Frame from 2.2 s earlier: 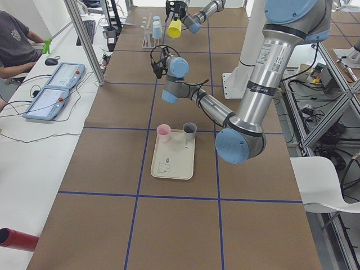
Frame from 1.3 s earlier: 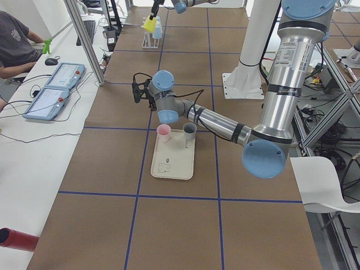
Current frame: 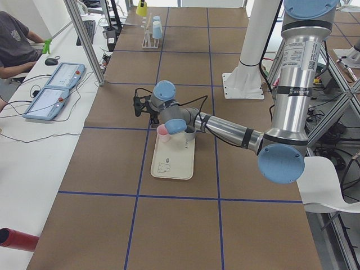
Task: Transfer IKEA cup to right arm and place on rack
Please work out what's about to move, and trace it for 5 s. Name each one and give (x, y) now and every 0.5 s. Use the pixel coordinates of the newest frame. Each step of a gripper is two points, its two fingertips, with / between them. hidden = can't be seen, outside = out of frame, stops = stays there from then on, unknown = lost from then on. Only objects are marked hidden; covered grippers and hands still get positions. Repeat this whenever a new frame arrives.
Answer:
yellow cup: (141, 9) (139, 12) (138, 16) (140, 19) (142, 23) (142, 26) (142, 28) stops
robot's left gripper: (151, 124)/(149, 108) (152, 124)/(150, 108) (153, 125)/(151, 109) (154, 124)/(152, 108) (154, 124)/(152, 108) (154, 124)/(152, 108) (156, 128)/(153, 112) (164, 138)/(161, 122) (183, 145)/(179, 130) (196, 144)/(191, 131) (195, 141)/(190, 129)
robot's right gripper: (143, 9)/(143, 6) (141, 11)/(141, 8) (137, 17)/(138, 14) (140, 21)/(141, 18) (142, 23)/(142, 20) (143, 25)/(143, 22) (142, 25)/(142, 21) (141, 24)/(141, 20) (142, 22)/(142, 18) stops

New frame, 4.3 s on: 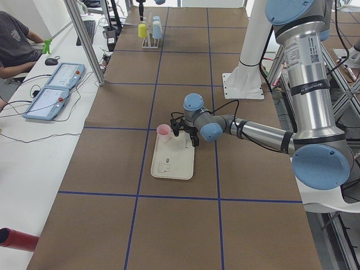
grey cup: (190, 131) (190, 131) (190, 131) (189, 124) (187, 114) hidden hidden hidden hidden hidden (182, 28)
robot's left gripper: (193, 145)/(189, 131) (196, 143)/(191, 130) (193, 141)/(190, 131) (192, 134)/(192, 134) (190, 119)/(190, 118) (181, 91)/(181, 91) (179, 68)/(179, 68) (178, 52)/(178, 51) (178, 43)/(178, 43) (182, 37)/(182, 36) (186, 34)/(186, 33)
robot's right gripper: (143, 22)/(143, 18) (143, 22)/(143, 18) (144, 22)/(144, 18) (143, 22)/(143, 18) (144, 25)/(144, 21) (147, 29)/(148, 26) (154, 28)/(156, 31) (163, 23)/(163, 30) (173, 21)/(174, 32) (181, 21)/(182, 34) (183, 19)/(184, 33)

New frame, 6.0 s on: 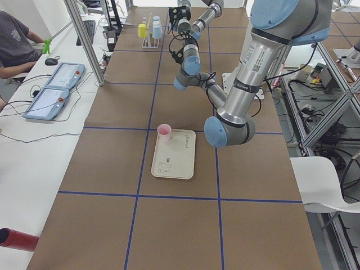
grey cup: (184, 26) (185, 25) (185, 25) (185, 25) (186, 24) (174, 25) (162, 23) (152, 14) (143, 4) (142, 8) (142, 13)
robot's left gripper: (188, 32)/(188, 32) (189, 32)/(189, 31) (189, 32)/(189, 32) (192, 35)/(186, 29) (190, 40)/(180, 29) (179, 51)/(170, 38) (166, 66)/(159, 51) (154, 84)/(149, 69) (145, 100)/(143, 85) (145, 109)/(142, 94) (145, 113)/(143, 98)
robot's right gripper: (185, 18)/(186, 33) (185, 18)/(186, 33) (185, 20)/(186, 31) (185, 20)/(186, 31) (186, 18)/(186, 29) (179, 15)/(179, 26) (163, 20)/(162, 26) (148, 3)/(148, 6) (144, 2)/(145, 1) (143, 6)/(143, 3) (142, 12)/(143, 9)

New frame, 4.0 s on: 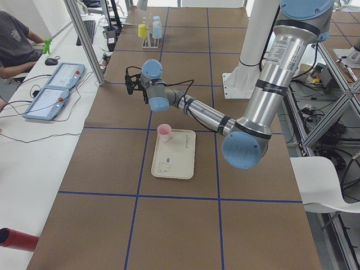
grey cup: (142, 4) (142, 8) (142, 13) (142, 15) (143, 17) (143, 19) (144, 20) (144, 21) (145, 23) (145, 26) (144, 26)
robot's left gripper: (145, 101)/(142, 85) (145, 110)/(142, 94) (145, 113)/(143, 98) (145, 113)/(143, 98) (145, 113)/(143, 97) (146, 112)/(144, 97) (147, 112)/(144, 96) (147, 111)/(144, 96) (147, 112)/(145, 97) (149, 122)/(147, 106) (153, 137)/(152, 122)
robot's right gripper: (144, 2)/(145, 1) (142, 6)/(143, 4) (142, 13)/(143, 9) (142, 15)/(143, 12) (142, 16)/(143, 13) (143, 18)/(144, 15) (143, 19)/(144, 16) (144, 20)/(144, 17) (144, 21)/(145, 17) (142, 19)/(143, 15) (139, 16)/(140, 12)

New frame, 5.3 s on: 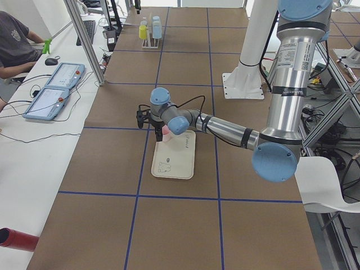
pink cup: (164, 133) (164, 133) (164, 133) (163, 125) (162, 115) (162, 105) (164, 83) (167, 60) (171, 44) (176, 33) (179, 27)
robot's left gripper: (158, 140)/(157, 127) (167, 141)/(166, 129) (167, 142)/(166, 132) (166, 140)/(166, 133) (166, 132)/(166, 132) (163, 110)/(163, 110) (166, 83)/(166, 83) (171, 63)/(171, 62) (177, 47)/(176, 46) (182, 35)/(182, 35) (184, 32)/(184, 32)
robot's right gripper: (140, 15)/(141, 12) (141, 14)/(143, 11) (151, 12)/(152, 9) (155, 15)/(156, 12) (160, 22)/(160, 19) (163, 31)/(164, 28) (167, 37)/(169, 38) (174, 35)/(175, 41) (176, 24)/(178, 36) (181, 18)/(182, 33) (183, 18)/(184, 33)

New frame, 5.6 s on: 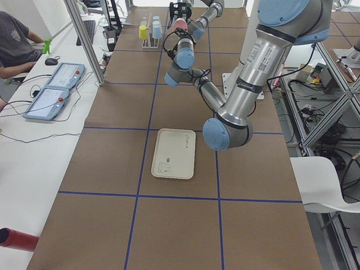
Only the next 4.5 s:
pink cup: (180, 25) (181, 25) (182, 24) (182, 24) (182, 24) (183, 23) (183, 23) (184, 22) (177, 22) (169, 22)
robot's left gripper: (185, 31)/(185, 31) (187, 31)/(186, 30) (188, 30)/(187, 30) (188, 30)/(188, 29) (188, 29)/(188, 29) (188, 30)/(188, 29) (190, 31)/(188, 29) (194, 35)/(182, 26) (186, 46)/(174, 35) (175, 59)/(164, 47)
robot's right gripper: (184, 15)/(184, 31) (184, 16)/(184, 32) (184, 16)/(184, 31) (185, 16)/(185, 31) (186, 16)/(186, 31) (186, 18)/(186, 29) (186, 18)/(186, 29) (186, 16)/(186, 28) (186, 16)/(186, 26) (171, 15)/(172, 24)

